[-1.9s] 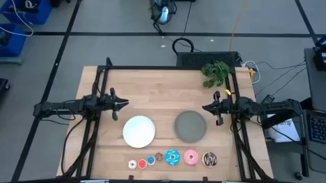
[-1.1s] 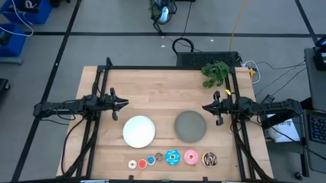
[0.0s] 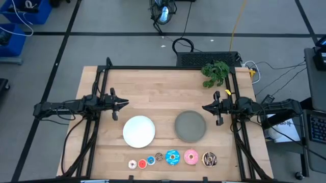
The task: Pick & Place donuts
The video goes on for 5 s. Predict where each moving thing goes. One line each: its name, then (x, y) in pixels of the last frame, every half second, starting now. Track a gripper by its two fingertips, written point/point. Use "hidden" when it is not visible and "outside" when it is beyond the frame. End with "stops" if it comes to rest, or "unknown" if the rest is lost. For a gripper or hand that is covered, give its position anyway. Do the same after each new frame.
robot's left gripper: (129, 101)/(130, 103) (129, 101)/(130, 103) (129, 101)/(130, 103) (129, 101)/(130, 103) (129, 101)/(130, 103) (129, 101)/(130, 103) (129, 98)/(129, 101) (128, 100)/(128, 102) (138, 109)/(138, 111) (138, 130)/(139, 133) (133, 143)/(133, 146)

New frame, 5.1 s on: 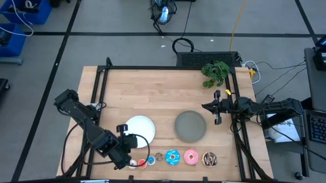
robot's left gripper: (132, 144)/(132, 146) (128, 151)/(128, 153) (134, 161)/(134, 164) (134, 169)/(134, 172) (133, 162)/(134, 167) (133, 160)/(134, 173) (135, 161)/(135, 174) (134, 158)/(134, 171) stops

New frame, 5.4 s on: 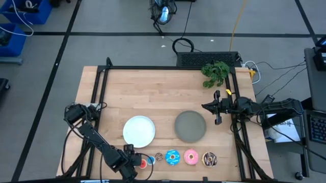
robot's left gripper: (134, 159)/(133, 169) (134, 159)/(134, 168) (130, 141)/(131, 150) (130, 133)/(132, 142) (141, 119)/(142, 127) (145, 121)/(145, 128) (145, 122)/(145, 130) (146, 122)/(146, 132) (144, 121)/(146, 133) (139, 136)/(139, 140) (138, 142)/(138, 142)

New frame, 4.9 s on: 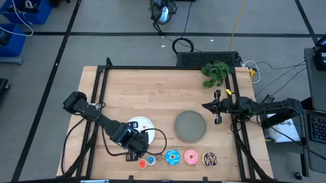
robot's left gripper: (138, 143)/(138, 143) (139, 144)/(139, 144) (143, 148)/(143, 148) (148, 163)/(148, 164) (143, 165)/(144, 172) (144, 161)/(145, 174) (144, 159)/(144, 171) (143, 158)/(144, 172) (143, 159)/(143, 171) (142, 161)/(142, 167) (140, 156)/(140, 163)

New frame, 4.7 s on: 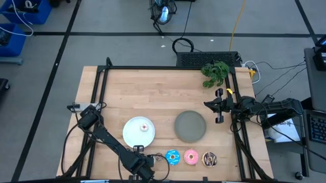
robot's left gripper: (141, 162)/(141, 167) (136, 144)/(137, 151) (133, 133)/(134, 139) (134, 124)/(135, 129) (136, 128)/(137, 133) (135, 128)/(136, 132) (135, 127)/(137, 136) (140, 125)/(141, 136) (147, 143)/(147, 143) stops

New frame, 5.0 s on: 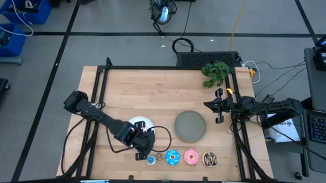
robot's left gripper: (149, 142)/(149, 143) (149, 140)/(150, 140) (159, 152)/(159, 153) (153, 157)/(154, 159) (152, 159)/(153, 165) (153, 157)/(153, 170) (151, 153)/(151, 165) (151, 154)/(151, 165) (151, 156)/(152, 162) (145, 153)/(147, 160) (134, 141)/(136, 147)

